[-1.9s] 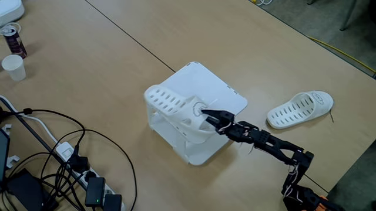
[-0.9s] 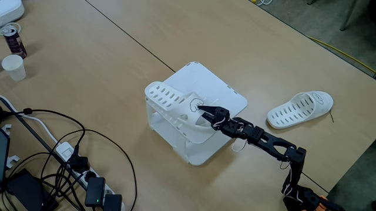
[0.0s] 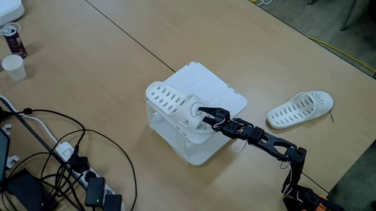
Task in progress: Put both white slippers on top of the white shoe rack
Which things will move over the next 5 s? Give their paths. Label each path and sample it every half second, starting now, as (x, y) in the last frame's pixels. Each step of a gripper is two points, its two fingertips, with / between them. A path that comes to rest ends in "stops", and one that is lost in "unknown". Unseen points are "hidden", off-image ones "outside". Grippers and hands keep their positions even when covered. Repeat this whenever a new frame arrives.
gripper: (201, 108)/(200, 112) (203, 112)/(203, 116) (214, 111)/(214, 114) (225, 102)/(225, 102) (222, 106)/(222, 106) (217, 111)/(217, 112) (215, 114)/(215, 114) (265, 80)/(265, 81) (332, 85)/(329, 88) (309, 91)/(305, 97) (310, 95)/(306, 102)

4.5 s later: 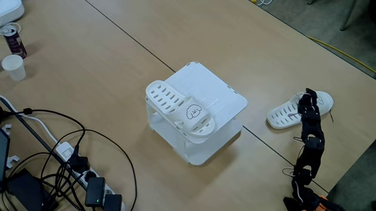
white slipper with dog drawing: (301, 110) (305, 108) (309, 107) (312, 106) (312, 106) (312, 106) (312, 106) (312, 106) (312, 106) (312, 101) (312, 96)
gripper: (309, 91)/(305, 97) (310, 95)/(306, 102) (324, 92)/(320, 98) (324, 94)/(324, 94) (322, 79)/(321, 79) (321, 85)/(316, 92) (325, 89)/(320, 96) (333, 91)/(328, 97) (330, 89)/(325, 94) (329, 91)/(329, 92) (327, 79)/(326, 79)

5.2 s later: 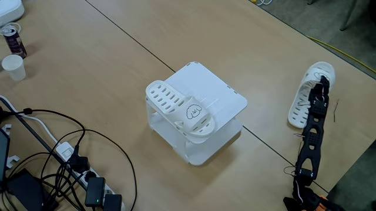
white slipper with dog drawing: (311, 94) (309, 84) (306, 76) (294, 78) (271, 88) (250, 113) (239, 148) (239, 181) (243, 182) (234, 184) (225, 185)
gripper: (324, 79)/(324, 80) (326, 74)/(325, 74) (320, 59)/(319, 59) (310, 57)/(310, 57) (274, 69)/(274, 69) (253, 90)/(252, 90) (233, 133)/(233, 134) (226, 168)/(226, 169) (229, 162)/(229, 163) (222, 168)/(223, 168) (209, 173)/(209, 174)

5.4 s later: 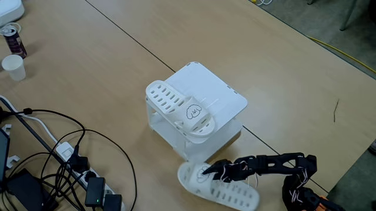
white slipper with dog drawing: (217, 186) (214, 187) (211, 187) (209, 188) (209, 186) (206, 179) (204, 179) (205, 177) (206, 174) stops
gripper: (204, 172)/(205, 174) (202, 169)/(206, 175) (213, 195)/(214, 196) (217, 200)/(217, 200) (219, 206)/(220, 207) (217, 191)/(217, 192) (219, 180)/(219, 181) (228, 157)/(228, 157) (254, 124)/(254, 125) (234, 147)/(236, 153) (217, 156)/(218, 158)

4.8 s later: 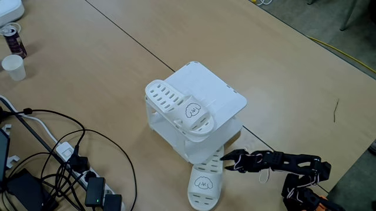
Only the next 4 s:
white slipper with dog drawing: (206, 174) (206, 174) (206, 174) (205, 181) (205, 194) (207, 206) stops
gripper: (221, 156)/(224, 162) (215, 161)/(215, 161) (209, 165)/(209, 165) (205, 181)/(206, 181) (206, 197)/(206, 197) (206, 197)/(206, 197) (208, 180)/(208, 180) (200, 202)/(200, 203) (184, 207)/(184, 208)

